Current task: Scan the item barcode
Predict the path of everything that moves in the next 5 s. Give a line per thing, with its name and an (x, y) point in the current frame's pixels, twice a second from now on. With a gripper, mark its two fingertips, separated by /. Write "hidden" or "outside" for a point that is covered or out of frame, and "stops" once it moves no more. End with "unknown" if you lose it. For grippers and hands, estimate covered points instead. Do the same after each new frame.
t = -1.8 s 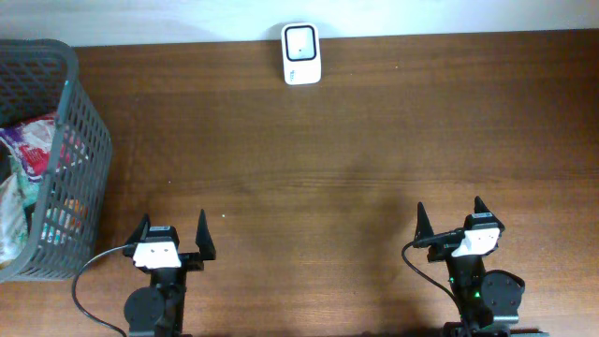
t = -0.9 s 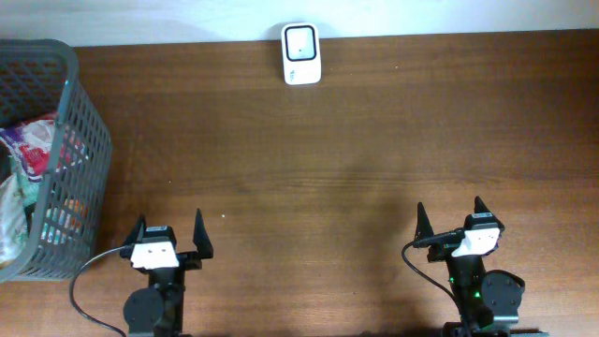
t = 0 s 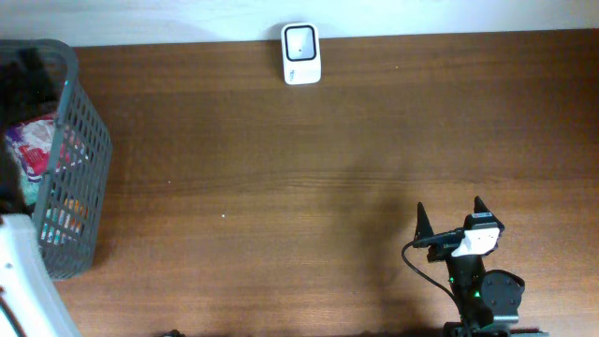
red and purple soft pack: (40, 146) (40, 146) (41, 146) (35, 139) (30, 97) (152, 51) (287, 140) (314, 157) (314, 157) (320, 160) (322, 160)
robot's left gripper: outside/(44, 49) outside/(9, 149) outside/(26, 141) (31, 165)/(54, 153) outside (169, 53)/(169, 53) (301, 146)/(303, 146) (260, 108)/(288, 108) (264, 154)/(285, 156) (291, 169)/(293, 169) (263, 121)/(283, 124)

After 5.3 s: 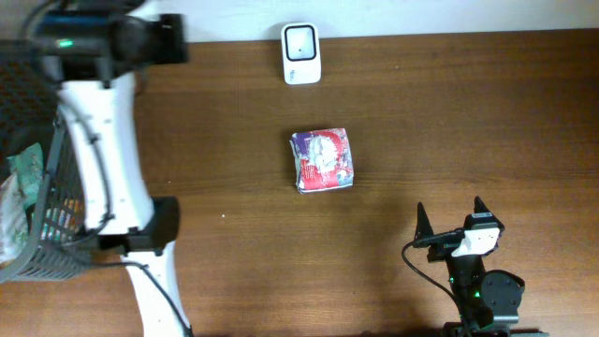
teal wipes packet: (26, 175) (26, 175) (26, 175) (27, 175) (28, 175) hidden (49, 156) (75, 154) (73, 151) (66, 137) (58, 76)
robot's left gripper: (140, 46)/(179, 41) outside outside/(21, 151) (18, 183)/(45, 167) (31, 184)/(54, 174) (45, 190)/(45, 190) (37, 161)/(37, 161) outside (22, 138)/(52, 123) (71, 159)/(96, 149) (28, 137)/(30, 136)

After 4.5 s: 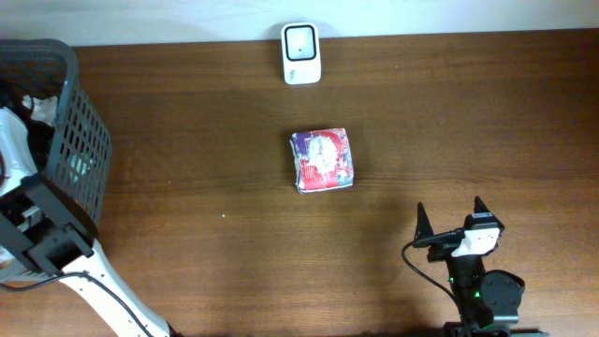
teal wipes packet: (66, 137) (58, 76) (87, 48) (268, 147) (267, 155) (265, 163) stops
white tube with gold cap: hidden hidden (10, 221) (10, 221) (10, 221) (10, 221) (10, 221) (30, 211) (34, 122) (149, 97) (231, 131)
small green tissue pack: hidden hidden (55, 226) (55, 226) (55, 226) (55, 226) (55, 226) (63, 215) (65, 207) stops
small orange tissue pack: hidden hidden (73, 214) (73, 214) (73, 214) (73, 214) (73, 214) (80, 201) (84, 191) stops
robot's left gripper: (71, 159)/(96, 149) (28, 137)/(30, 136) (131, 44)/(132, 44) (256, 140)/(267, 138) (95, 53)/(145, 27) outside/(20, 168) outside/(36, 217) (24, 225)/(25, 224) outside (190, 68)/(191, 68) (239, 143)/(260, 144)

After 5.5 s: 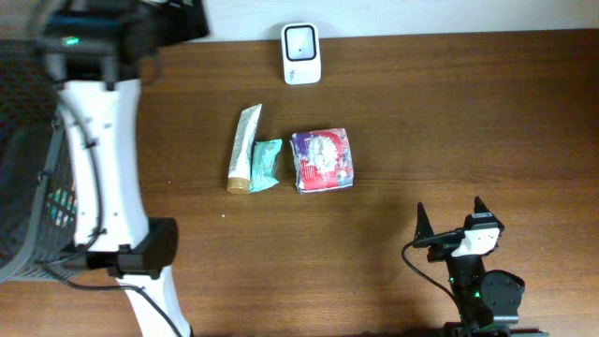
small green tissue pack: (63, 207) (63, 207) (103, 147) (146, 83) (192, 71) (241, 105) (284, 134) stops
small orange tissue pack: (83, 190) (83, 190) hidden hidden hidden hidden (83, 190) (83, 190) (53, 181) (80, 163) (242, 132)
robot's left gripper: (168, 30)/(216, 20) (2, 188)/(41, 152) (60, 222)/(70, 213) outside (283, 102)/(283, 102) (276, 120)/(296, 119) outside/(18, 34) (29, 211)/(58, 177) (74, 212)/(88, 200) outside (230, 72)/(230, 72)

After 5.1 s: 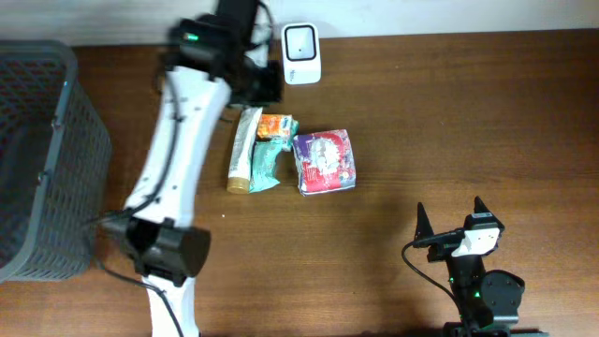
red and purple soft pack: (325, 162) (325, 162) (325, 162) (325, 162) (325, 162) (325, 162) (324, 162) (337, 160) (366, 162) (389, 167) (392, 167)
robot's left gripper: (268, 96)/(268, 96) (209, 109)/(257, 106) (204, 115)/(251, 111) (194, 100)/(241, 97) (175, 100)/(223, 95) stops
robot's right gripper: (422, 204)/(471, 198) (422, 204)/(471, 198) (422, 204)/(471, 198) (422, 204)/(471, 198) (401, 233)/(457, 200) (408, 122)/(456, 102) (348, 150)/(368, 157) (337, 168)/(337, 168) (399, 142)/(430, 139) (403, 159)/(403, 159) (414, 155)/(423, 155)

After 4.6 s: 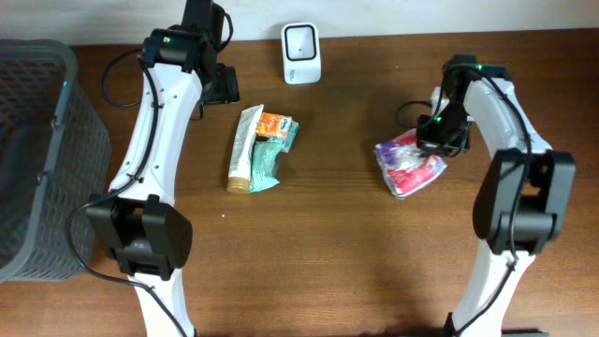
red and purple soft pack: (410, 164) (385, 168) (375, 169) (382, 159) (378, 138) (365, 134) (355, 161) (352, 172) (404, 169) (399, 163) (373, 162)
robot's right gripper: (426, 155)/(427, 155) (352, 158)/(391, 159) (390, 158)/(419, 166) (392, 198)/(400, 200) (409, 181)/(418, 183) (372, 109)/(387, 117) (359, 142)/(360, 142) (376, 157)/(407, 160) (378, 169)/(378, 169) (421, 149)/(430, 147) (399, 138)/(440, 141)

